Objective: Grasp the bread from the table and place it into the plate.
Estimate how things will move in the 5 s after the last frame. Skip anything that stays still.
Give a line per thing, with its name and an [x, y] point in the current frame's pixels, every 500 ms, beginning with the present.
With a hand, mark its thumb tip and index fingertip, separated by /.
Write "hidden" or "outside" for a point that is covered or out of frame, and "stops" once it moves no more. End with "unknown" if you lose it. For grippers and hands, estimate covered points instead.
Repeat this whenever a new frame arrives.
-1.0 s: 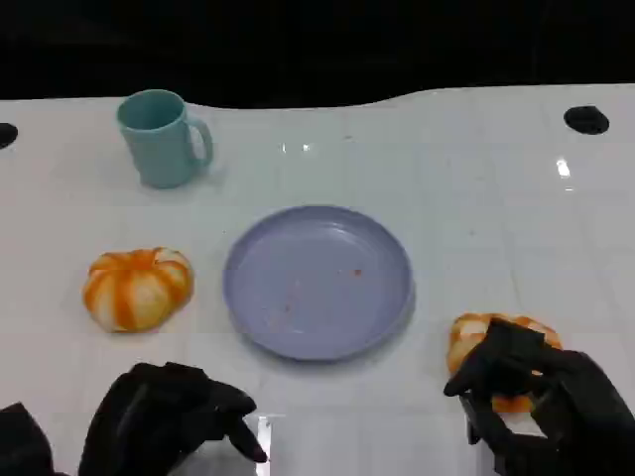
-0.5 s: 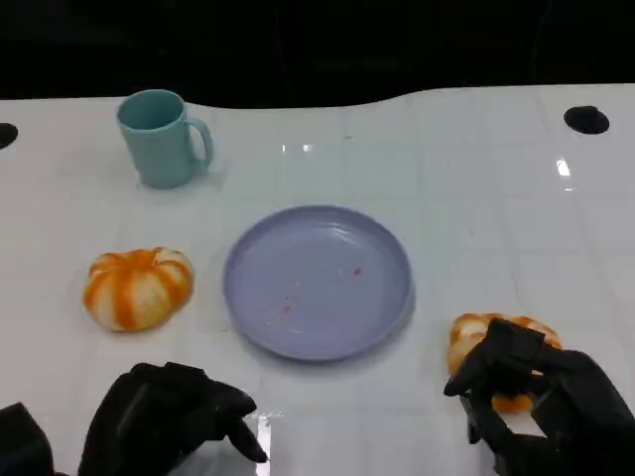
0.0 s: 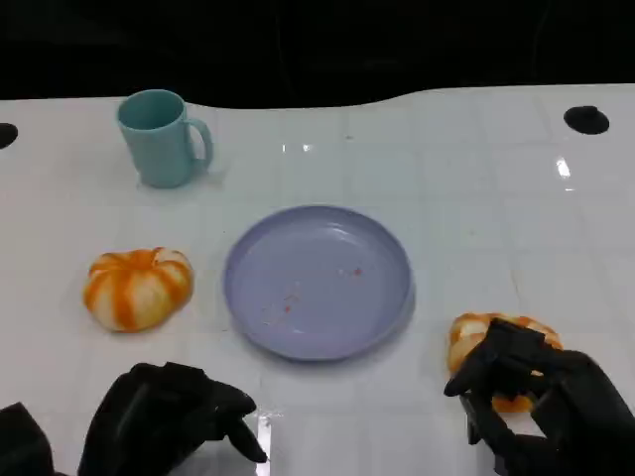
orange-striped bread roll: [505, 362] [505, 362] [505, 362] [505, 362] [505, 362] [505, 362] [505, 362] [504, 362] [501, 358] [495, 347] [490, 335]
left robot hand: [265, 460]/[255, 407] [265, 460]/[255, 407] [266, 460]/[256, 407] [267, 461]/[257, 407] [269, 462]/[259, 408] [271, 462]/[261, 409] [272, 462]/[262, 409] [273, 462]/[263, 409] [275, 463]/[264, 409] [277, 466]/[265, 412] [279, 468]/[267, 414]
right robot hand: [464, 398]/[446, 393] [458, 393]/[431, 363] [485, 419]/[441, 331] [534, 418]/[480, 315] [549, 420]/[495, 322] [532, 411]/[479, 317] [512, 404]/[460, 311] [511, 401]/[462, 322] [511, 393]/[463, 329] [504, 375]/[457, 322] [497, 358]/[453, 313]

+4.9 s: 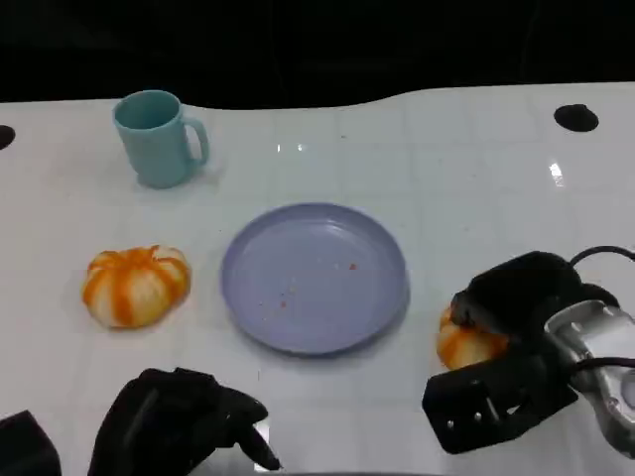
orange-striped bread roll: [490, 338] [488, 322] [477, 299] [464, 262] [410, 254] [357, 246] [309, 254] [289, 284] stops
left robot hand: [279, 468]/[267, 414] [280, 469]/[267, 415] [283, 470]/[270, 416] [283, 470]/[270, 416] [285, 470]/[272, 416] [286, 469]/[274, 417] [287, 471]/[277, 420] [289, 472]/[279, 421] [290, 469]/[278, 418] [289, 469]/[276, 417] [284, 467]/[272, 416]
right robot hand: [498, 360]/[452, 316] [493, 351]/[454, 300] [493, 333]/[457, 284] [492, 306]/[458, 259] [440, 297]/[405, 250] [387, 287]/[353, 241] [341, 286]/[306, 224] [325, 314]/[291, 226] [369, 355]/[326, 252] [419, 382]/[380, 304] [459, 379]/[442, 372]

